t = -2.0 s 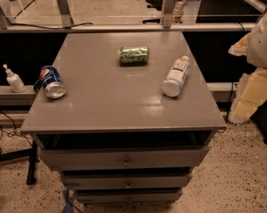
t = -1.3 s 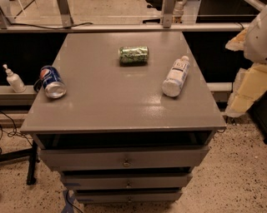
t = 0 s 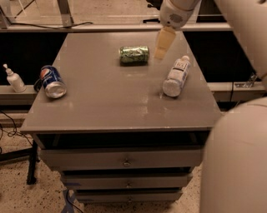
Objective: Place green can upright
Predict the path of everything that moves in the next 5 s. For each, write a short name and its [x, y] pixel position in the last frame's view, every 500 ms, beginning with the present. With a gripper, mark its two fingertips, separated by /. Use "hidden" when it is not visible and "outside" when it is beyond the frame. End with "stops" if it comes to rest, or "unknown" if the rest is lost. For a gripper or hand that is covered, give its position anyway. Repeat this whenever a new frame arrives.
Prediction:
green can: [133, 55] [133, 55] [133, 55] [133, 55] [134, 54] [134, 54] [135, 53] [135, 43] [130, 37] [124, 34] [123, 32]
robot gripper: [156, 61]/[161, 40] [139, 58]/[145, 38] [130, 59]/[136, 40] [125, 63]/[131, 42] [124, 63]/[129, 46] [123, 62]/[127, 49] [125, 61]/[128, 48] [124, 48]/[127, 36] [117, 38]/[121, 28] [111, 33]/[116, 23] [110, 30]/[115, 21]

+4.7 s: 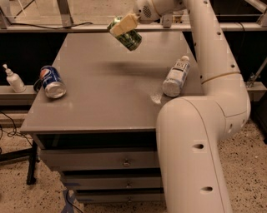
green can: [125, 34] [122, 31] [122, 23] [126, 16] [127, 18] [125, 24] [123, 38] [117, 55] [110, 62] [105, 63] [103, 64]
robot gripper: [111, 33]/[116, 23] [109, 29]/[114, 20] [109, 18]/[115, 11] [113, 8]/[120, 2] [113, 10]/[121, 5] [112, 18]/[120, 12] [110, 35]/[119, 26] [104, 52]/[114, 42] [98, 59]/[108, 50] [92, 59]/[103, 51] [89, 59]/[101, 51]

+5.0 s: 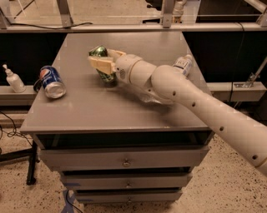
green can: [103, 64] [103, 64] [110, 59] [120, 52] [130, 46] [132, 55] [133, 65] [135, 74] [136, 82] [138, 87] [140, 88]
robot gripper: [89, 59]/[101, 51] [89, 59]/[101, 51] [95, 55]/[109, 46] [105, 48]/[120, 39] [114, 41]/[131, 32] [117, 50]/[134, 41] [120, 59]/[138, 51] [122, 67]/[141, 60] [122, 77]/[141, 69] [126, 81]/[146, 73] [128, 82]/[148, 75]

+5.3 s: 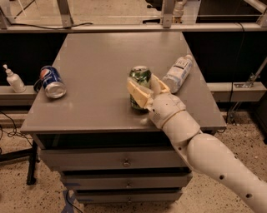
green can: [140, 88] [147, 85] [146, 76] stops
robot gripper: [129, 82]/[149, 75] [128, 86]/[169, 76] [124, 93]/[182, 77] [127, 89]/[185, 71] [129, 77]/[188, 57] [116, 58]/[173, 34] [106, 57]/[161, 34] [109, 62]/[160, 39] [113, 68]/[159, 45] [119, 70]/[162, 48] [125, 73]/[166, 51]

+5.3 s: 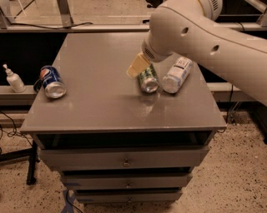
green can: [147, 77] [149, 76] [149, 76] [148, 76] [147, 77] [148, 76] [142, 78] [135, 82] [132, 87] [129, 82] [118, 67]
robot gripper: [129, 75]/[168, 53] [121, 79]/[160, 58] [118, 81]/[156, 61] [119, 83]/[156, 64] [126, 84]/[160, 67] [134, 79]/[155, 69] [130, 79]/[147, 71] [122, 82]/[139, 74] [117, 88]/[133, 78] [113, 82]/[129, 72] [102, 65]/[118, 56]

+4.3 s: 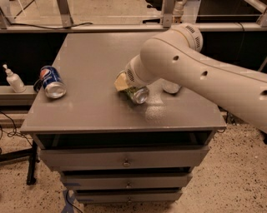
green can: [132, 87] [122, 72] [109, 51] [111, 53] [124, 53] [142, 53] [159, 53] [174, 55] [176, 57] [189, 63] [204, 64]
robot gripper: [117, 88]/[133, 78] [106, 71]/[121, 62] [92, 48]/[109, 39] [96, 50]/[114, 39] [110, 50]/[127, 39] [128, 49]/[145, 39] [146, 48]/[163, 39] [161, 50]/[178, 41] [163, 51]/[180, 42] [179, 56]/[195, 48] [196, 56]/[211, 50]

